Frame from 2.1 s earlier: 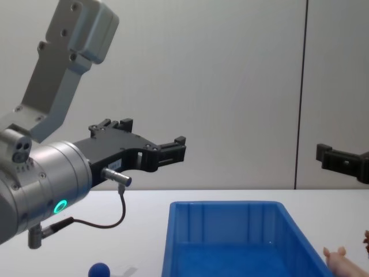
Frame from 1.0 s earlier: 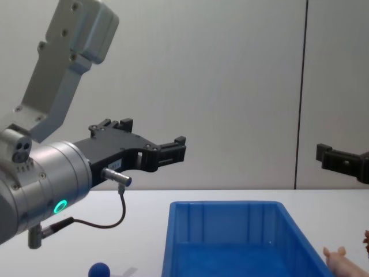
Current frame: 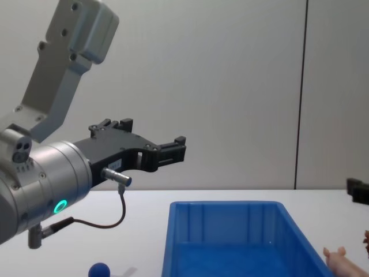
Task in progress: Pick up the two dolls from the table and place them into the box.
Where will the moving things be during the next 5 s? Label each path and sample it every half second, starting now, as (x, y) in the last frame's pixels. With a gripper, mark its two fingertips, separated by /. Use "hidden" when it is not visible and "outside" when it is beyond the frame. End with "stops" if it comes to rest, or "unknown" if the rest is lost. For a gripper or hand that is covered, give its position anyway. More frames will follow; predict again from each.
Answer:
brown toy lion: (368, 247) (368, 247) (368, 247) (368, 247) (368, 245) (362, 213) (324, 190) (277, 232) (261, 263) stops
robot's right gripper: (351, 181)/outside outside outside outside outside outside (330, 203)/(344, 199) (267, 208)/(282, 202) (244, 213)/(279, 199) (275, 206)/(322, 192) (321, 216)/outside

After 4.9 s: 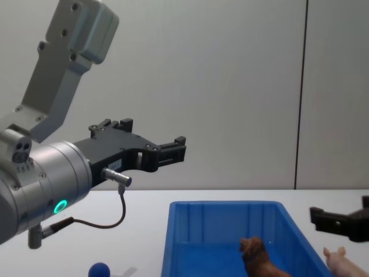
pink toy pig: (346, 268) (346, 268) (346, 268) (346, 267) (346, 246) (328, 215) (283, 202) (250, 246) (238, 256) (234, 260) (234, 260)
robot's right gripper: (314, 211)/(364, 198) (333, 238)/outside (329, 273)/outside outside (338, 265)/(356, 260) (317, 222)/(334, 217) (269, 197)/(285, 191) (237, 188)/(265, 177) (237, 178)/(279, 164) (280, 175)/(326, 164) (308, 178)/(357, 169)

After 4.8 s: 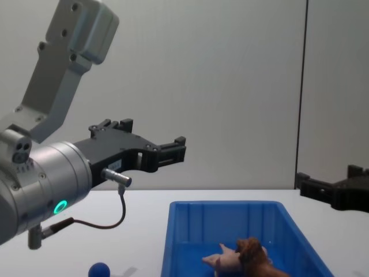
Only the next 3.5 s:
blue round-headed pawn: (99, 273) (99, 273) (99, 273) hidden (97, 274) (100, 272) (116, 252) (153, 206)
robot's left gripper: (130, 125)/(180, 143) (113, 144)/(164, 159) (91, 185)/(142, 198) (74, 235)/(126, 247) (78, 268)/(117, 276) (90, 276)/outside (106, 251)/(120, 254) (145, 194)/(154, 196)
robot's right gripper: (301, 177)/(349, 168) (314, 178)/(364, 169) (318, 178)/(368, 170) stops

